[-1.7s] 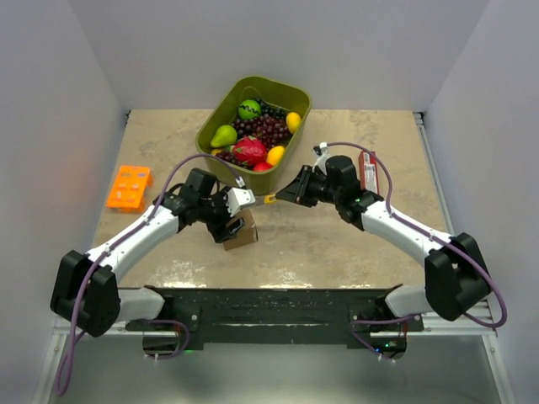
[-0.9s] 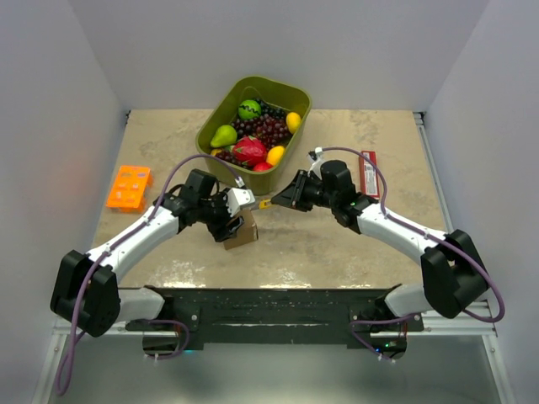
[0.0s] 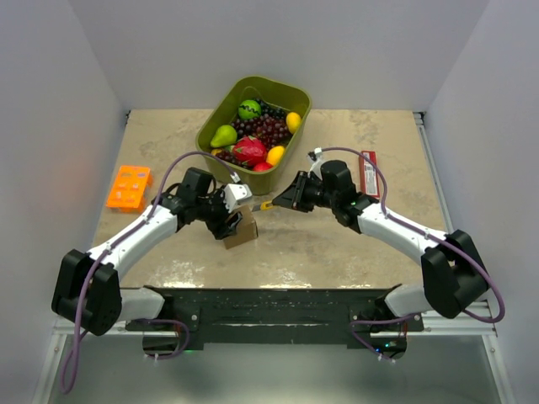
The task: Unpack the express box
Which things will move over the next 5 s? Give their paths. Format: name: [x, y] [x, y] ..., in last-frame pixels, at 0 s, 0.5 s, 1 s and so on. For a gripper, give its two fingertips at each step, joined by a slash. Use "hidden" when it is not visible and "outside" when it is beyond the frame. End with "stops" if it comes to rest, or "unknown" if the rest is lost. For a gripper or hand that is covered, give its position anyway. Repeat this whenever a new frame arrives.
yellow utility knife: [273, 204] [274, 211] [280, 194] [275, 190] [270, 190] [269, 193] [269, 193] [270, 194] [286, 185] hidden hidden
robot's left gripper: [229, 216]/[236, 232] [228, 215]/[236, 231] [229, 214]/[237, 230] [229, 214]/[237, 230] [229, 214]/[237, 230] [229, 214]/[238, 230] [229, 214]/[237, 230] [228, 210]/[238, 223] [227, 207]/[237, 219] [226, 207]/[236, 220] [224, 212]/[233, 226]
robot's right gripper: [274, 202]/[276, 203] [274, 207]/[276, 208] [288, 196]/[290, 197] [276, 188]/[278, 189] [270, 188]/[272, 189] [269, 190]/[271, 191] [269, 192]/[271, 193] [271, 191]/[273, 192] [277, 195]/[279, 195] [333, 179]/[336, 176] [332, 214]/[342, 188]

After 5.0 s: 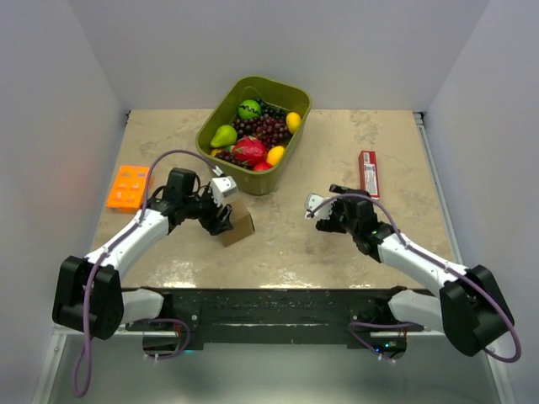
brown cardboard box: [235, 224] [241, 232] [243, 236] [243, 238] [244, 240] [246, 244] [249, 248] [249, 238] [249, 234] [246, 202] [245, 208]
robot's left gripper: [224, 212]/[233, 226] [234, 220]/[238, 236] [241, 222]/[242, 236] [241, 224]/[242, 237] [241, 225]/[241, 239] [241, 228]/[239, 243] [241, 233]/[237, 248] [241, 223]/[238, 240] [241, 222]/[238, 239] [223, 199]/[230, 230] [211, 215]/[221, 244]
robot's right gripper: [334, 214]/[343, 190] [290, 212]/[301, 184] [265, 254]/[269, 226] [259, 245]/[268, 221] [261, 243]/[270, 219] [276, 228]/[288, 207] [274, 219]/[285, 198] [284, 231]/[288, 208] [273, 230]/[273, 230] [275, 192]/[275, 192] [270, 205]/[270, 205]

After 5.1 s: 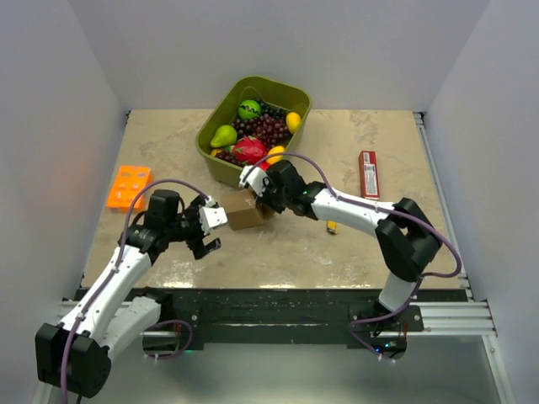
brown cardboard box: [245, 210] [244, 218] [243, 222] [255, 220] [267, 222] [262, 214] stops
robot's left gripper: [211, 217]/[220, 245] [221, 228]/[222, 237] [228, 242]/[229, 250] [230, 212]/[241, 234] [241, 193]/[255, 217] [237, 209]/[252, 230] [206, 206]/[225, 222] [237, 192]/[242, 220] [251, 210]/[250, 235] [250, 214]/[250, 227] [251, 222]/[251, 223]
robot's right gripper: [268, 201]/[268, 200] [272, 193]/[272, 192] [272, 232]/[272, 232] [271, 227]/[271, 227] [279, 234]/[279, 234] [278, 221]/[278, 221] [288, 218]/[288, 217] [287, 221]/[287, 220] [289, 216]/[289, 216] stops

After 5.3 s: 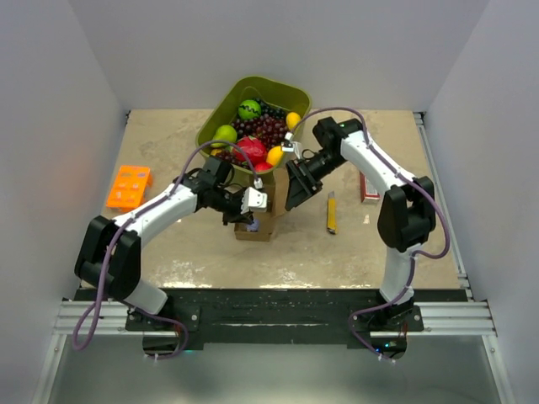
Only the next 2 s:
small purple toy figure: [251, 224] [245, 200] [200, 211] [174, 242] [174, 246]
robot's left gripper: [253, 221]/[253, 222] [241, 195]/[241, 196] [197, 206]/[198, 208] [184, 189]/[202, 211] [178, 163]/[203, 179]
robot's right gripper: [286, 208]/[294, 205] [308, 174]/[320, 165] [329, 149]/[353, 138] [334, 147]/[361, 139] [357, 134]/[390, 131]

